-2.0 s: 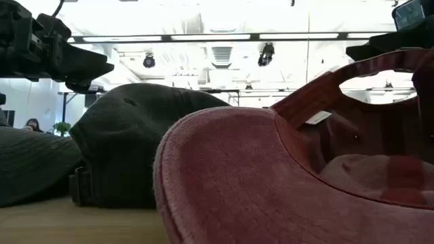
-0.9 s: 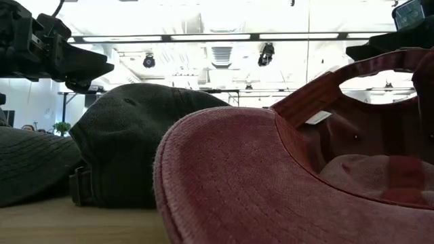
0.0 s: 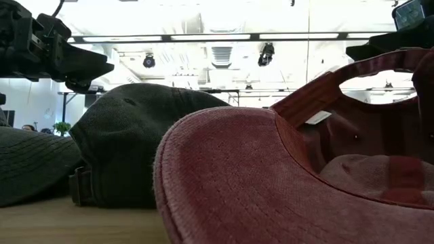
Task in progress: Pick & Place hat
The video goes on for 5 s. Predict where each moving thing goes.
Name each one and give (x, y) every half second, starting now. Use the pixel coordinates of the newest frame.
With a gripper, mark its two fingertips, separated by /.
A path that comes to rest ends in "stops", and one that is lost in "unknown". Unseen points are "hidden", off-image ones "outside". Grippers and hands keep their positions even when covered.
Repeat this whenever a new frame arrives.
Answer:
robot's left gripper: (112, 74)/(106, 68) (112, 74)/(106, 68) (112, 74)/(106, 68) (112, 74)/(106, 68) (112, 74)/(106, 68) (112, 74)/(106, 68) (113, 65)/(107, 57) (112, 39)/(108, 24) (112, 58)/(111, 44) (123, 71)/(124, 54) (133, 81)/(135, 64)
robot's right gripper: (370, 41)/(348, 50) (370, 41)/(348, 51) (370, 41)/(348, 50) (363, 45)/(344, 49) outside/(342, 11) outside/(347, 1) (341, 0)/(330, 25) (311, 42)/(313, 67) (290, 64)/(298, 84) (300, 104)/(307, 126) (276, 126)/(282, 149)

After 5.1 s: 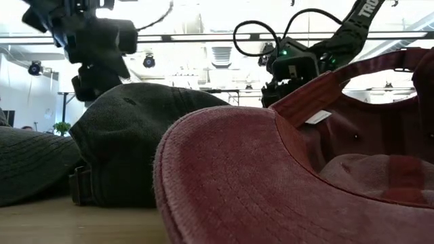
dark green baseball cap: (170, 146) (165, 145) (170, 153) (180, 123) (193, 34) (181, 22) (159, 13) (158, 12) (165, 15) (170, 14) (173, 14)
faded grey-green baseball cap: (17, 159) (18, 158) (33, 134) (22, 155) stops
pink baseball cap: hidden hidden (85, 156) (92, 152) stops
robot's left gripper: (128, 93)/(129, 77) (138, 124)/(139, 110) (158, 163)/(162, 153) (172, 93)/(177, 78) outside outside (174, 47)/(178, 36) (162, 2)/outside (100, 48)/(103, 46) (161, 32)/(163, 24) (186, 29)/(186, 20)
robot's right gripper: (277, 132)/(284, 154) (278, 139)/(285, 162) (259, 116)/(261, 144) (226, 70)/(226, 71) (221, 27)/(221, 26) (225, 0)/outside outside outside outside outside (204, 3)/(204, 2)

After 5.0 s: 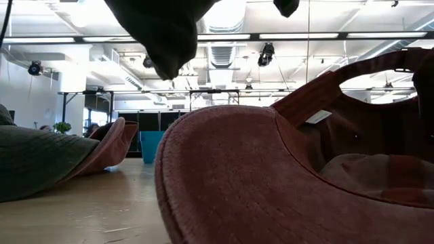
dark green baseball cap: (173, 14) (171, 9) (165, 5) (170, 12) (196, 37) (221, 71) (246, 105) (263, 129) (262, 142) (262, 150) (261, 151)
maroon baseball cap: (319, 166) (319, 166) (319, 166) (319, 166) (321, 167) (325, 169) (330, 170) stops
robot's left gripper: (186, 29)/(186, 20) (197, 22)/(196, 12) (169, 3)/outside (184, 22)/(183, 11) (197, 78)/(198, 75) (215, 115)/(216, 115) (222, 113)/(224, 112) (230, 105)/(232, 103) (195, 122)/(192, 121) (215, 141)/(216, 142) (247, 138)/(250, 137)
robot's right gripper: (204, 3)/(204, 2) outside outside outside (201, 47)/(199, 44) (226, 94)/(219, 87) (252, 92)/(231, 70) (296, 102)/(269, 83) (331, 99)/(302, 85) (297, 62)/(282, 67) (285, 91)/(287, 99)

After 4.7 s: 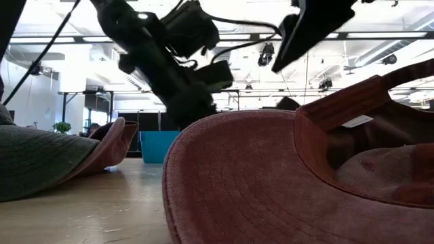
dark green baseball cap: (262, 150) (260, 151) (259, 152) (258, 152) (254, 152) (249, 149) (251, 148) (256, 153) (260, 158) stops
robot's left gripper: (229, 154)/(231, 155) (246, 150)/(251, 151) (217, 120)/(221, 119) (214, 156)/(221, 154) (207, 164)/(214, 163) (198, 170)/(205, 169) (198, 161)/(204, 159) (201, 144)/(206, 145) (204, 146)/(209, 148) (218, 126)/(223, 125) (211, 138)/(216, 135)
robot's right gripper: (285, 65)/(275, 73) (267, 95)/(276, 103) (249, 125)/(250, 126) (233, 142)/(233, 142) (227, 129)/(227, 129) (236, 163)/(236, 163) (232, 127)/(232, 127) (242, 129)/(242, 129) (283, 175)/(283, 175) (259, 139)/(259, 139) (245, 152)/(245, 152)

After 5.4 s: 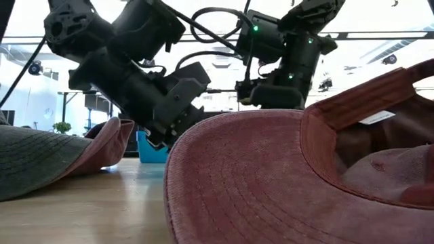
dark green baseball cap: (261, 161) (262, 161) (266, 162) (268, 163) (268, 163) (260, 163) (256, 163) (258, 163) (258, 163) (296, 163) (314, 162)
maroon baseball cap: (336, 169) (336, 169) (340, 169) (343, 169) (344, 169) (344, 169) (348, 169) (354, 169) (354, 169) (363, 165) (366, 162)
robot's left gripper: (217, 166)/(224, 165) (236, 133)/(244, 131) (256, 166)/(263, 165) (245, 126)/(251, 126) (233, 158)/(238, 161) (200, 169)/(207, 170) (236, 130)/(244, 122) (203, 136)/(199, 134) (232, 151)/(225, 158) (305, 147)/(314, 152) (246, 124)/(248, 127)
robot's right gripper: (268, 165)/(268, 165) (266, 119)/(266, 119) (301, 167)/(301, 167) (287, 123)/(287, 123) (336, 156)/(336, 156) (270, 112)/(270, 112) (271, 81)/(255, 80) (315, 58)/(291, 63) (301, 61)/(279, 67) (361, 70)/(329, 75) (327, 84)/(311, 85)

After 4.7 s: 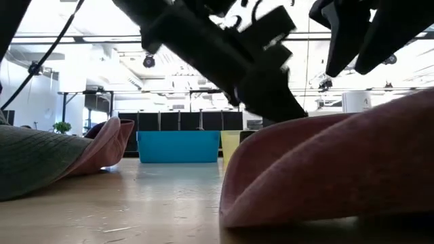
dark green baseball cap: (312, 163) (315, 162) (317, 162) (317, 160) (308, 119) (282, 88) (255, 73) (252, 91) (252, 106) (254, 115) (253, 125)
maroon baseball cap: (366, 163) (366, 162) (366, 161) (366, 156) (367, 154) stops
robot's left gripper: (298, 119)/(307, 121) (203, 134)/(201, 135) (160, 120)/(157, 120) (152, 124)/(147, 124) (156, 117)/(152, 114) (182, 69)/(181, 61) (177, 42)/(181, 35) (185, 54)/(192, 47) (186, 59)/(194, 53) stops
robot's right gripper: (357, 74)/(331, 76) (312, 112)/(304, 114) (303, 179)/(301, 170) (301, 178)/(301, 173) (296, 128)/(296, 128) (272, 46)/(272, 47) (248, 24)/(248, 24) (253, 62)/(253, 62) (251, 79)/(251, 79) (250, 78)/(250, 78) (250, 106)/(251, 108)

